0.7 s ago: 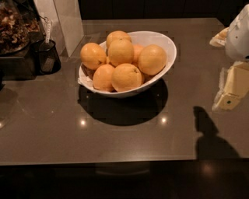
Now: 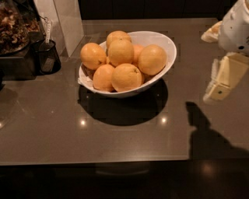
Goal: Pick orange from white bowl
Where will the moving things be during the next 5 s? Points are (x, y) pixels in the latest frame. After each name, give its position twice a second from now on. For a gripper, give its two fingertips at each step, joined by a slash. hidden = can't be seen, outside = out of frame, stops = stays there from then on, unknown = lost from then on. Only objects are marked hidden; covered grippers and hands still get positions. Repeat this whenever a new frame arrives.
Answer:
robot gripper with cream fingers: (205, 100)/(202, 38) (183, 82)/(180, 26) (160, 64)/(158, 14) (149, 63)/(148, 17) (135, 61)/(136, 19) (122, 62)/(127, 27) (116, 63)/(123, 31) (114, 61)/(120, 37) (113, 60)/(118, 41) stops

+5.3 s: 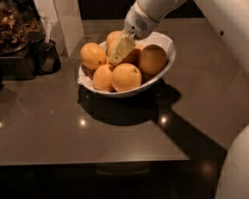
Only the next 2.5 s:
orange: (121, 52) (121, 52) (122, 52) (125, 50) (137, 44) (138, 43)
robot gripper with cream fingers: (111, 63)/(117, 43) (111, 63)/(117, 43) (113, 62)/(119, 41) (116, 60)/(122, 39) (133, 53)/(130, 31) (133, 52)/(129, 29)

